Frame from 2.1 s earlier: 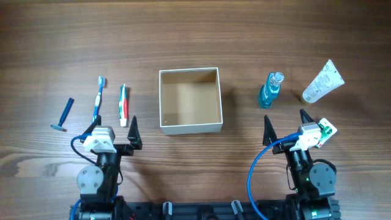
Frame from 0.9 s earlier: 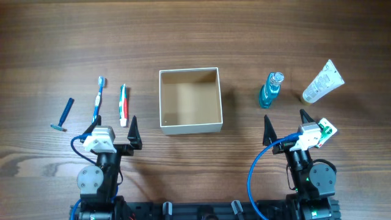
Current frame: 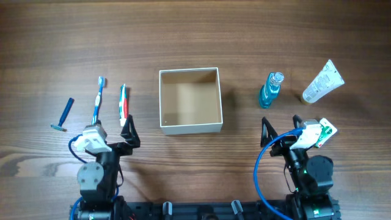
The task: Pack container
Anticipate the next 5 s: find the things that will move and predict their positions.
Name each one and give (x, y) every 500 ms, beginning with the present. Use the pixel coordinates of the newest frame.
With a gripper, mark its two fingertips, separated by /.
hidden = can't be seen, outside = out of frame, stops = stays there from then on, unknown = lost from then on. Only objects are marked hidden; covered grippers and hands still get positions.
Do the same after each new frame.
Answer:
blue mouthwash bottle: (271, 90) (271, 90) (271, 90) (270, 91) (244, 87) (196, 79) (178, 86) (175, 89) stops
white lotion tube: (323, 83) (323, 83) (323, 83) (323, 83) (323, 83) (323, 83) (323, 83) (323, 83) (323, 83) (321, 84) (315, 85)
robot's left gripper: (101, 121)/(129, 117) (92, 108)/(123, 96) (101, 101)/(130, 89) (101, 100)/(130, 87) (101, 100)/(130, 87) (98, 100)/(128, 88) stops
robot's right gripper: (264, 120)/(292, 118) (265, 103)/(296, 106) (262, 82)/(293, 87) (268, 80)/(278, 81) (264, 68)/(276, 67) (182, 74)/(193, 71) (173, 77)/(183, 75) (163, 82)/(187, 77) (294, 42)/(334, 52) (321, 70)/(354, 78) (325, 78)/(326, 79)

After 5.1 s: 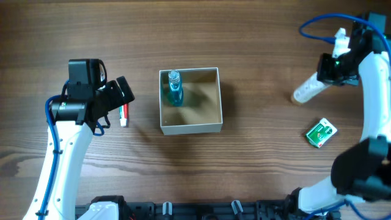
white lotion tube: (313, 86) (224, 69) (214, 71) (204, 73) (200, 73) stops
green soap pack: (321, 133) (321, 133) hidden hidden hidden (321, 133) (321, 133) (321, 133) (297, 119) (273, 106) (249, 93)
robot's right gripper: (320, 77)/(321, 77) (228, 69)/(230, 68) (207, 73)/(209, 73) (198, 75)/(217, 72) (214, 49)/(238, 47) (342, 91)/(360, 113) (314, 120)/(333, 139) (311, 121)/(330, 139) (310, 122)/(328, 139) (312, 123)/(320, 131) (241, 85)/(254, 77)

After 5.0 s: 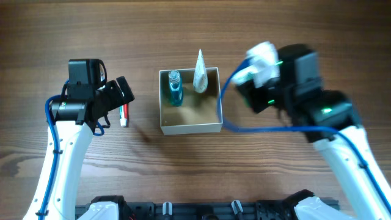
green soap pack: (249, 93) (232, 94) (216, 95) (213, 93) stops
red and teal toothpaste tube: (123, 106) (123, 106) (123, 106) (123, 106) (124, 106) (126, 96) (128, 86) hidden (193, 110) (189, 111) (189, 111)
robot's left gripper: (97, 102)/(127, 89) (97, 102)/(127, 89) (97, 102)/(127, 89) (103, 105)/(131, 94) (116, 113)/(134, 106) (125, 108)/(125, 108) (149, 86)/(149, 86) (190, 95)/(190, 96) (180, 88)/(193, 104) (63, 84)/(101, 82) (85, 106)/(111, 100)
robot's right gripper: (241, 85)/(254, 77) (198, 99)/(207, 89) (198, 96)/(218, 79) (281, 68)/(311, 77) (275, 75)/(303, 83) stops

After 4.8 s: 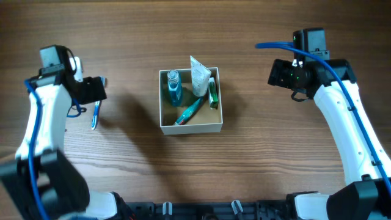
blue and white toothbrush: (98, 103) (98, 103) (105, 97) (142, 77) (196, 99) (192, 106) stops
blue razor: (64, 116) hidden hidden hidden (64, 116) (64, 116) (64, 116) (66, 115) (70, 114) (100, 112) (147, 110)
robot's left gripper: (74, 100)/(102, 93) (94, 105)/(107, 103) (99, 103)/(100, 103) (154, 82)/(154, 82) (194, 99)/(196, 104) (150, 75)/(171, 92) (47, 105)/(74, 98) (62, 113)/(81, 107) (72, 112)/(74, 112) (87, 97)/(87, 97) (179, 91)/(180, 91)

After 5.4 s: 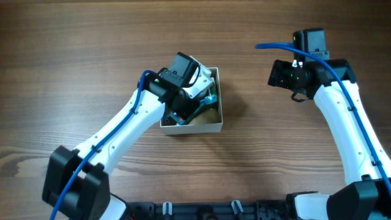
robot's left gripper: (188, 102)/(192, 106) (150, 73)/(179, 92) (84, 80)/(120, 80) (81, 128)/(119, 125) (82, 132)/(120, 129) (83, 132)/(120, 129) (83, 132)/(120, 129) (83, 132)/(120, 129) (83, 133)/(120, 129) (84, 130)/(121, 128) (98, 117)/(131, 117)
robot's right gripper: (275, 76)/(303, 83) (270, 60)/(302, 66) (271, 57)/(305, 58) (278, 103)/(313, 106) (277, 105)/(312, 108) (281, 112)/(316, 110) (271, 115)/(304, 110) stops

